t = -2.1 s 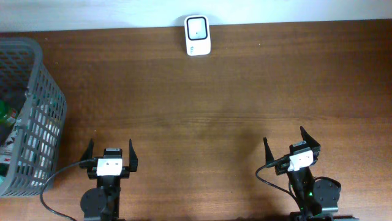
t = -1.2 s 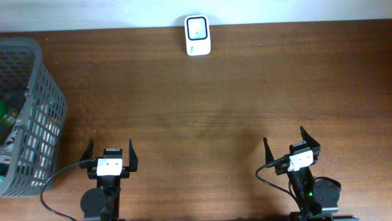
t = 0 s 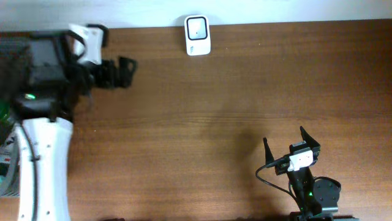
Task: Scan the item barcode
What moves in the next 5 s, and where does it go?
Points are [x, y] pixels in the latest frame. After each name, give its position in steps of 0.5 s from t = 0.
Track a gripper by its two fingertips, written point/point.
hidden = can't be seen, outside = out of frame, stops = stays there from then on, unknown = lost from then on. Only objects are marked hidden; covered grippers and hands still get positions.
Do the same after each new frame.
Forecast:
green-lidded jar: [6, 114] [6, 114] [6, 114] hidden hidden [194, 98] [199, 99] [203, 101] stops
large green and white pouch: [9, 150] [9, 150] [9, 150] [9, 150] [9, 150] [9, 150] [9, 150] [9, 150] [9, 150] [27, 95] [118, 79]
robot's left gripper: [95, 54]/[128, 56] outside outside/[10, 100] outside/[3, 100] [84, 37]/[107, 33] [194, 91]/[212, 91] [35, 42]/[75, 26] [2, 114]/[29, 102] [31, 115]/[46, 111] outside [151, 57]/[151, 57]

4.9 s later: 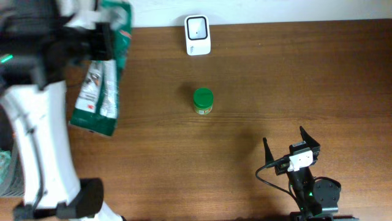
large green and white pouch: [103, 69] [177, 122] stops
small orange pack: hidden [25, 140] [25, 140] [25, 140] [25, 140] [7, 113] [107, 67] [199, 88] [235, 113] [237, 118] [237, 118]
robot's left gripper: [115, 35]/[115, 35] [177, 94]/[184, 92] outside [7, 137]/[17, 128] [23, 137]/[33, 131] [16, 119]/[16, 119] [91, 45]/[91, 45] [221, 90]/[221, 90] [230, 109]/[237, 112] [127, 30]/[147, 29] outside

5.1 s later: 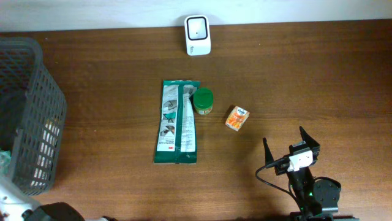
small pale teal packet: [2, 166] hidden hidden hidden hidden hidden hidden hidden [154, 131] stops
robot's left gripper: outside outside/[8, 142] outside/[15, 159] [5, 163]/[5, 163] outside/[13, 150] outside [102, 63]/[103, 63] [144, 117]/[145, 117] [143, 92]/[159, 91] outside outside/[9, 134]

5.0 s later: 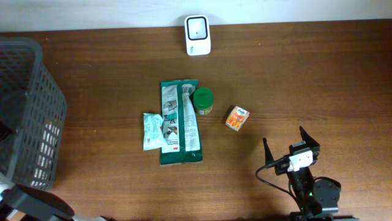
small pale teal packet: [154, 131] [154, 131] [154, 131] [155, 131] [155, 131] [155, 131] [162, 131] [165, 131] stops
white tube with gold cap: [47, 149] [44, 149] [31, 150] [42, 147] [80, 140] [118, 133] [145, 127] [149, 132] stops
robot's left gripper: outside/[7, 132] [38, 150]/[49, 142] [37, 149]/[39, 147] outside [114, 70]/[118, 70] [138, 114]/[140, 113] [142, 125]/[144, 125] [139, 130]/[154, 130] [116, 83]/[140, 81] [41, 79]/[74, 67] [42, 79]/[74, 67]

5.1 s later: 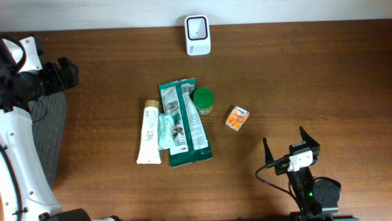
small orange pack: [237, 118] [237, 118] [237, 118] [237, 118] [236, 118] [238, 119] [253, 120] [253, 112] [250, 101] [249, 86] [248, 52]
robot's right gripper: [265, 139]/[297, 128] [265, 139]/[297, 128] [257, 143]/[287, 129] [247, 121]/[269, 112] [237, 121]/[246, 126] [237, 124]/[237, 124] [256, 125]/[265, 121] [256, 125]/[269, 124] [249, 119]/[249, 119] [253, 99]/[253, 99] [247, 21]/[247, 21]

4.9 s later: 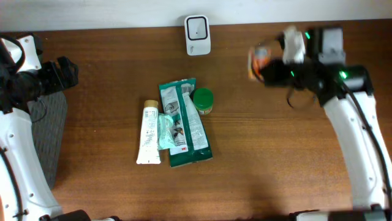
green-lidded jar: [203, 101] [203, 101] [203, 101] [203, 101] [203, 101] [204, 101] [205, 101] [211, 103] [246, 99] stops
small orange pack: [259, 63] [205, 10] [200, 20] [238, 64] [277, 108] [295, 128] stops
robot's right gripper: [260, 62]/[261, 62] [206, 18]/[206, 18] [204, 24]/[204, 24] [304, 93]/[304, 93] [296, 127]/[296, 127] [229, 79]/[254, 76] [192, 102]/[213, 86] [204, 101]/[218, 94] [240, 91]/[255, 97] [233, 102]/[255, 88] [238, 102]/[259, 91]

